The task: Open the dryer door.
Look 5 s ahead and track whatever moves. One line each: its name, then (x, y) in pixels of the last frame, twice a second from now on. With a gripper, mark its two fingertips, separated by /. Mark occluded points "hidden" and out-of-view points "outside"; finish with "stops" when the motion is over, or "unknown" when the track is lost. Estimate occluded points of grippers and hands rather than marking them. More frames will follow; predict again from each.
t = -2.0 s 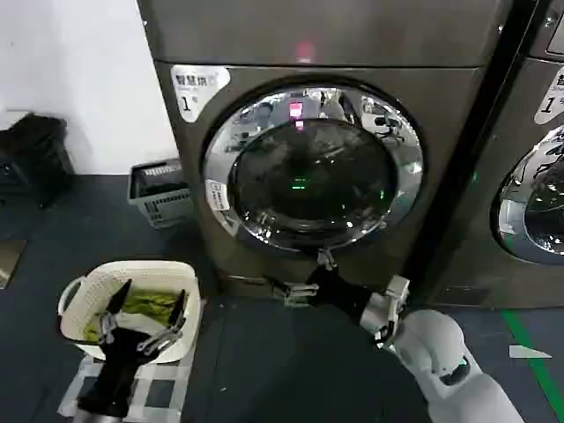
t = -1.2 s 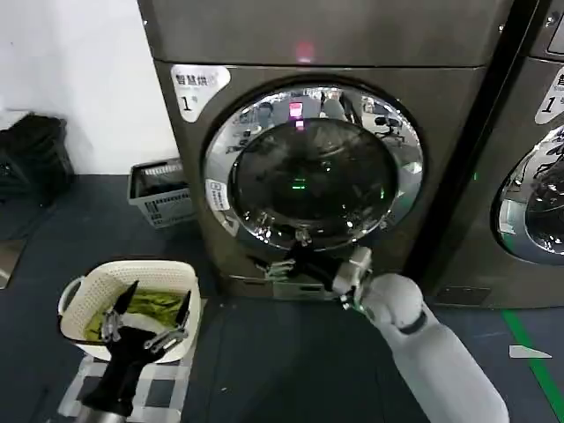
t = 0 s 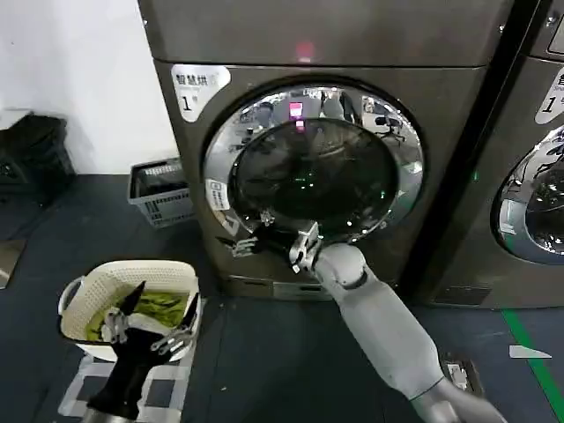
round chrome-rimmed dryer door: (313, 169) (313, 169) (312, 170) (311, 175) (311, 186) (314, 197) (316, 208) (322, 218) (330, 228) (346, 244) (385, 265)
left gripper: (144, 281)/(198, 292) (147, 282)/(202, 294) (149, 282)/(204, 296) (145, 283)/(198, 295) (142, 274)/(190, 284) (152, 252)/(194, 266) (162, 231)/(198, 248) (194, 235)/(223, 262) (233, 246)/(253, 284) (271, 258)/(286, 303) (310, 275)/(324, 323)
right gripper: (215, 237)/(245, 209) (209, 232)/(238, 204) (207, 232)/(232, 203) (208, 249)/(228, 215) (216, 277)/(230, 237) (232, 306)/(240, 260) (248, 334)/(251, 283) (286, 347)/(287, 293) (330, 356)/(330, 300) (396, 344)/(403, 294) (456, 318)/(474, 278)

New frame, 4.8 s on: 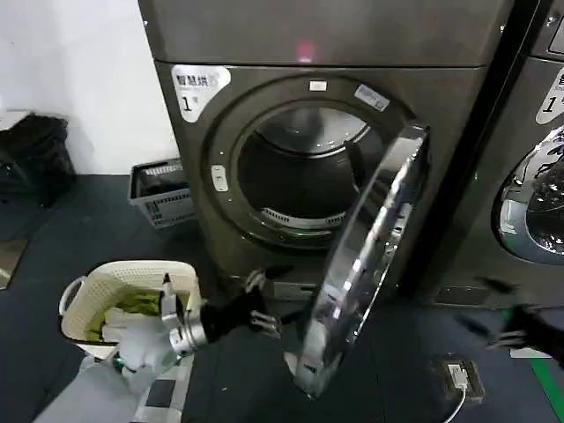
round chrome-rimmed dryer door: (363, 257) (417, 276) (465, 278) (500, 272) (515, 258) (519, 250) stops
left gripper: (293, 267)/(308, 312) (335, 288)/(350, 340) (390, 301)/(406, 357) (451, 295)/(469, 352) (505, 290)/(530, 348) (532, 278)/(560, 334) (499, 261)/(526, 316) (452, 244)/(479, 298) (406, 227)/(432, 280) (314, 235)/(333, 284) (210, 250)/(219, 293)

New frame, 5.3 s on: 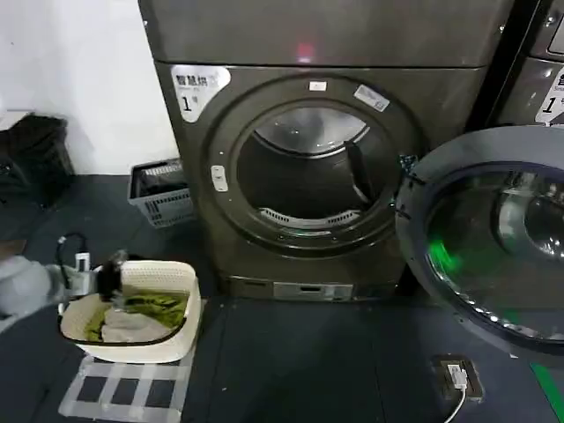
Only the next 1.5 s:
left gripper: (148, 258)/(152, 298) (115, 264)/(111, 306) (99, 271)/(93, 311) (92, 273)/(84, 314)

